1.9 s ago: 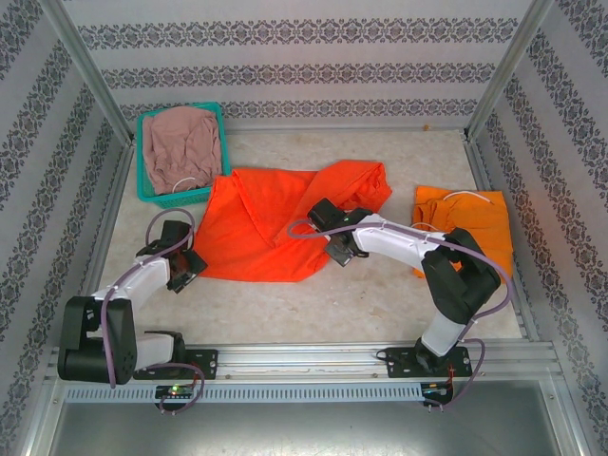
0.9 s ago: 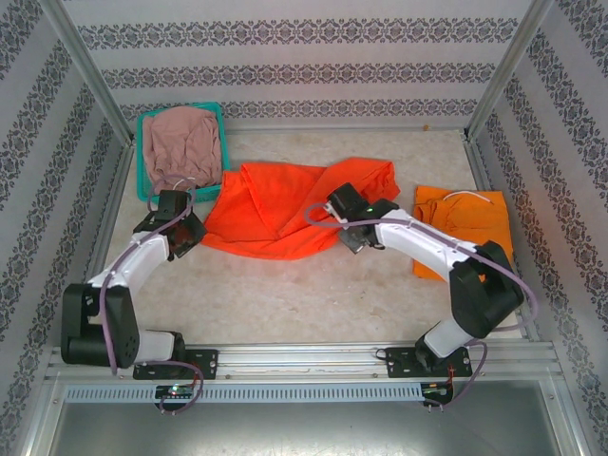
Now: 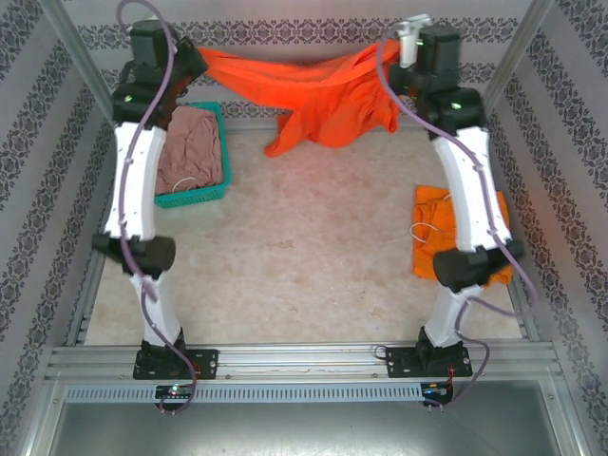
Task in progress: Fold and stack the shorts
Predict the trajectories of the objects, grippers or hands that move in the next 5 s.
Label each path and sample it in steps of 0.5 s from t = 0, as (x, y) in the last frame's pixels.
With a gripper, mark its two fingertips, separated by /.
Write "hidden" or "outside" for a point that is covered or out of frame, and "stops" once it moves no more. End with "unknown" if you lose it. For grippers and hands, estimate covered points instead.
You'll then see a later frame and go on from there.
red-orange shorts: (318, 93) (310, 173) (313, 196) (313, 188) (322, 191) (328, 194) (333, 196) (336, 197) stops
robot's left gripper: (191, 53)/(191, 53) (212, 176)/(212, 176) (209, 169)/(209, 169) (261, 97)/(261, 97) (258, 102)/(291, 99) (242, 121)/(277, 116) (248, 163)/(278, 156) (259, 189)/(275, 184) (259, 185)/(271, 181) (257, 191)/(265, 188) (261, 187)/(268, 184)
robot's right gripper: (403, 61)/(404, 60) (394, 187)/(394, 187) (383, 244)/(383, 244) (404, 230)/(405, 230) (403, 215)/(429, 222) (332, 218)/(359, 224) (365, 230)/(393, 238) (355, 211)/(382, 220) stops

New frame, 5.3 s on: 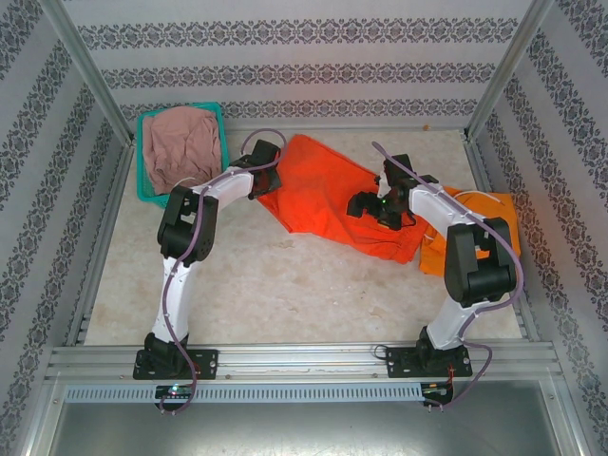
red-orange shorts: (338, 198) (334, 196) (327, 195) (332, 196) (323, 209) (307, 218) (295, 226) (298, 225) (305, 223) (351, 206) (352, 201)
robot's left gripper: (265, 185)/(265, 185) (243, 181)/(243, 181) (239, 173)/(254, 165) (280, 179)/(301, 170) (270, 219)/(291, 210) (243, 244)/(267, 235) (288, 218)/(309, 213) (275, 233)/(299, 227) (239, 216)/(268, 206) (231, 224)/(261, 213) (227, 230)/(257, 219)
robot's right gripper: (352, 214)/(378, 223) (351, 221)/(376, 230) (350, 220)/(376, 230) (368, 206)/(394, 219) (365, 209)/(391, 221) (340, 201)/(366, 210) (372, 211)/(399, 219) (369, 229)/(381, 232) (388, 219)/(390, 220) (425, 172)/(428, 172) (380, 161)/(382, 160)

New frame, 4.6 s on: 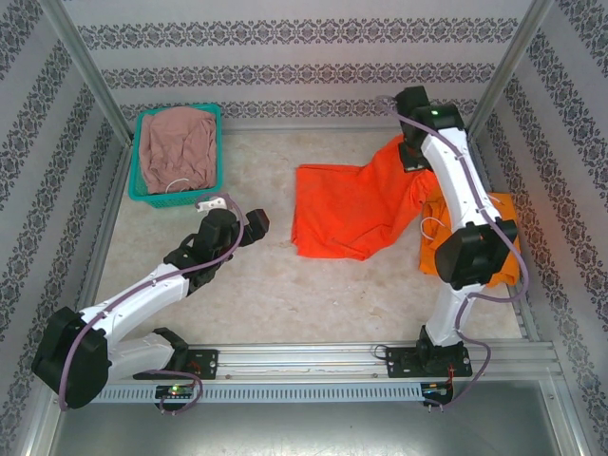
red-orange shorts: (361, 202) (350, 200) (347, 207) (344, 211) (345, 211) (344, 212) (357, 200) (399, 182) (439, 179) (454, 193) (470, 207)
robot's right gripper: (426, 164)/(428, 164) (361, 169)/(364, 167) (296, 187)/(326, 186) (298, 207)/(326, 209) (299, 225)/(327, 218) (311, 224)/(318, 223) (330, 209)/(334, 208) (392, 169)/(397, 170) (448, 161)/(454, 163) (489, 169)/(496, 170) (470, 197)/(476, 196)

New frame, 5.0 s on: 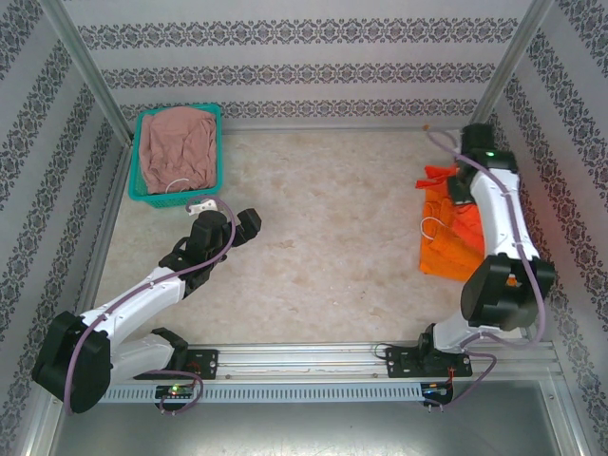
red-orange shorts: (470, 207) (455, 221) (447, 229) stops
dusty pink shorts: (178, 149) (178, 149) (178, 149) (178, 149) (178, 149) (178, 149) (178, 149) (181, 145) (181, 116) (217, 109) (282, 155)
robot's left gripper: (225, 227)/(252, 215) (223, 225)/(251, 213) (219, 224)/(247, 211) (149, 161)/(180, 141) (148, 163)/(174, 145) (155, 174)/(178, 161) (169, 177)/(182, 169) (176, 164)/(178, 163) (144, 80)/(146, 79) (197, 58)/(199, 57) (266, 119)/(297, 126)
robot's right gripper: (468, 197)/(474, 197) (401, 209)/(433, 213) (393, 223)/(422, 234) (387, 188)/(416, 199) (375, 187)/(406, 191) (373, 191)/(404, 195) (371, 194)/(401, 198) (372, 195)/(402, 198) (369, 195)/(399, 198) (363, 194)/(391, 196) (368, 201)/(398, 203)

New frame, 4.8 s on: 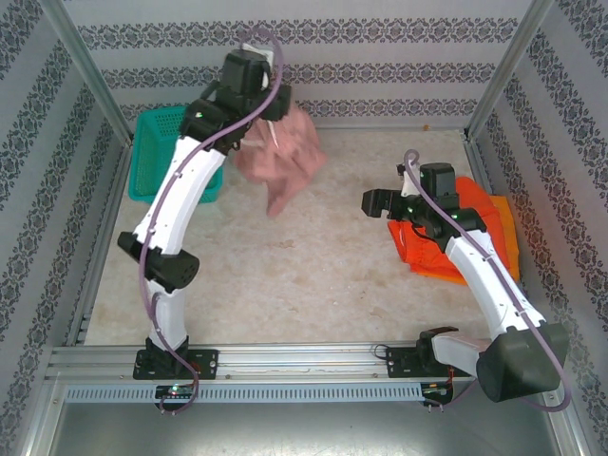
dusty pink shorts: (278, 152) (287, 160) (297, 168) (303, 177) (311, 204) (320, 218) (320, 218) (320, 218) (320, 218) (313, 193) (303, 151)
robot's left gripper: (249, 87)/(279, 92) (249, 168)/(282, 174) (221, 199)/(250, 193) (216, 204)/(243, 195) (227, 201)/(250, 192) (237, 205)/(259, 196) (233, 204)/(255, 195) (230, 208)/(253, 199) (230, 209)/(253, 200) (229, 210)/(253, 200) (223, 195)/(247, 185)
robot's right gripper: (366, 199)/(396, 201) (354, 206)/(385, 206) (299, 184)/(329, 177) (301, 204)/(310, 201) (339, 199)/(341, 198) (346, 226)/(360, 205) (317, 201)/(341, 194) (313, 222)/(329, 221) (317, 227)/(322, 226) (313, 169)/(313, 169) (307, 100)/(308, 100)

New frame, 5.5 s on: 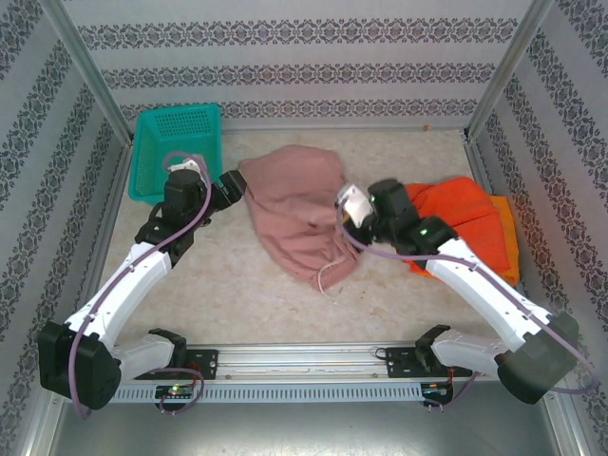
dusty pink shorts: (302, 211) (310, 213) (322, 204) (333, 195) (332, 195) (331, 195) (331, 195) (332, 195) (317, 181) (299, 164) (288, 154)
robot's left gripper: (216, 188)/(239, 177) (225, 217)/(246, 204) (237, 191)/(257, 179) (241, 191)/(258, 180) (234, 186)/(252, 177) (230, 190)/(246, 180) (241, 193)/(255, 184) (248, 190)/(256, 185) (252, 182)/(252, 182) (245, 79)/(245, 79) (197, 45)/(197, 45)
robot's right gripper: (342, 222)/(342, 221) (379, 220)/(380, 219) (393, 163)/(394, 163) (393, 165)/(394, 165) (391, 169)/(392, 169) (390, 170)/(390, 169) (390, 170)/(390, 170) (390, 170)/(390, 170) (388, 171)/(388, 171) (378, 145)/(379, 145) (360, 58)/(360, 57)

